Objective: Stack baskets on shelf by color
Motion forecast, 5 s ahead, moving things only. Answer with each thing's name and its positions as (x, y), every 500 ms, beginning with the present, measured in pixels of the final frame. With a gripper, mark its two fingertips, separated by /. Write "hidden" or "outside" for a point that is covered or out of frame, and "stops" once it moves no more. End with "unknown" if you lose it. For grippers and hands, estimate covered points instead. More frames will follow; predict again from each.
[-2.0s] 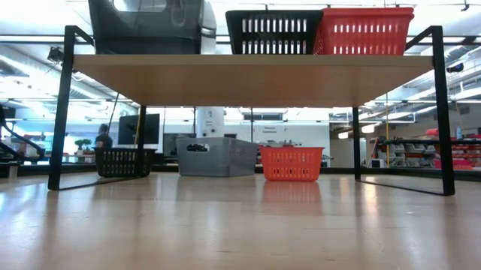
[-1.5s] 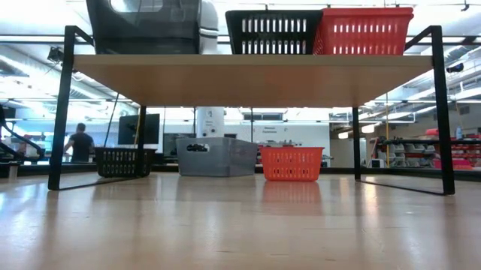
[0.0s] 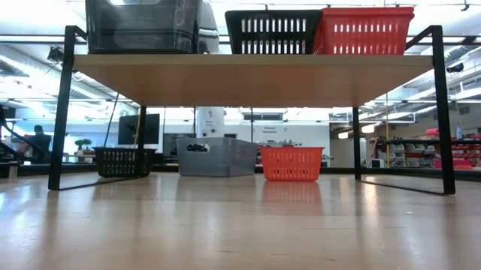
black slotted basket: (272, 36) (271, 38) (271, 38) (270, 37) (267, 35) (262, 34) stops
robot's right gripper: outside outside (266, 8)/(265, 9) (260, 14)/(258, 19) (253, 13)/(253, 14) (247, 14)/(247, 15) (241, 10)/(242, 12) (241, 8)/(242, 12) outside outside outside

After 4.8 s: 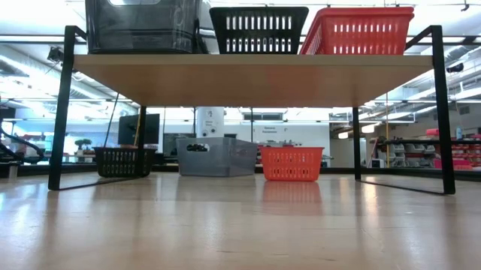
black slotted basket: (125, 162) (125, 162) (125, 162) (125, 162) (125, 162) (125, 162) (125, 162) (125, 162) (119, 162) (110, 162) (107, 162)
robot's left gripper: outside outside (133, 88)/(133, 87) (96, 128)/(95, 126) (112, 130)/(109, 129) (119, 133)/(116, 132) (118, 135)/(118, 135) (116, 136)/(117, 134) (108, 148)/(111, 148) (92, 147)/(94, 148) (94, 145)/(96, 145)

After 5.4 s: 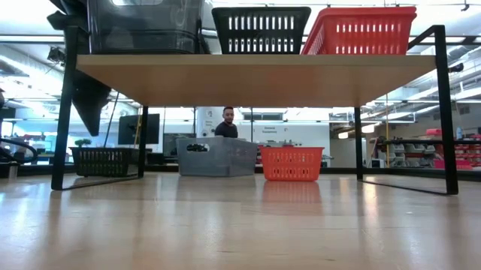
black slotted basket: (105, 162) (105, 162) (105, 162) (113, 158) (118, 157) (119, 160) (120, 162) (120, 162) (121, 155) (135, 78) (170, 17)
wooden shelf with black legs: (255, 97) (255, 97) (255, 97) (259, 98) (263, 99) stops
robot's left gripper: (97, 134)/(97, 133) (93, 140)/(93, 140) (91, 145)/(90, 145) (90, 150)/(89, 150) (109, 151)/(108, 152) (113, 149)/(112, 151) (114, 147)/(113, 148) (115, 146)/(115, 151) (112, 154)/(112, 155) (124, 102)/(124, 102) (165, 28)/(165, 28)

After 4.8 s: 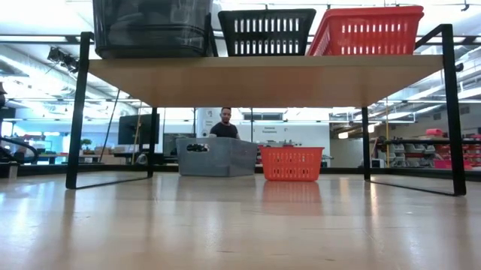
black slotted basket: (267, 35) (267, 35) (267, 35) (268, 34) (270, 34) (274, 34) stops
black slotted basket: (144, 32) (199, 0) (235, 0) (257, 6) (272, 17) (276, 22) (276, 22) (276, 22) (276, 25) (277, 33) (277, 32)
robot's left gripper: (146, 63)/(146, 64) outside outside outside outside outside outside outside outside outside outside

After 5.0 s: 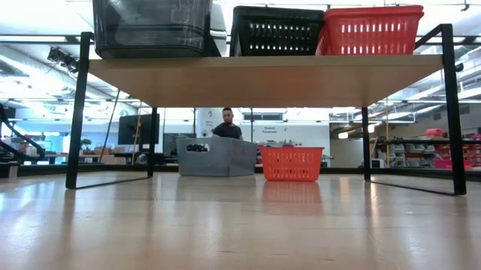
black slotted basket: (277, 37) (278, 36) (273, 31) stops
black slotted basket: (277, 32) (278, 32) (273, 26) stops
robot's right gripper: outside (294, 18)/(293, 15) (283, 6)/(281, 4) outside outside outside outside outside outside outside outside

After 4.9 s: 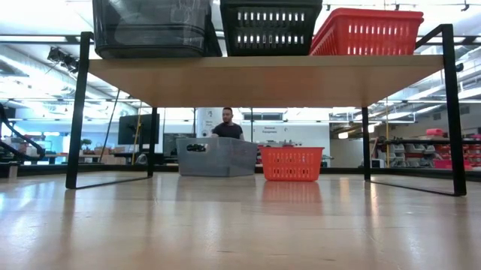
black slotted basket: (271, 29) (271, 29) (271, 29) (271, 29) (272, 30) (275, 31) (278, 33) stops
black slotted basket: (271, 24) (271, 24) (271, 24) (271, 24) (272, 25) (275, 26) (278, 27) stops
robot's right gripper: outside outside outside outside outside outside outside outside (263, 38)/(264, 40) (272, 72)/(273, 76) (289, 106)/(287, 110)

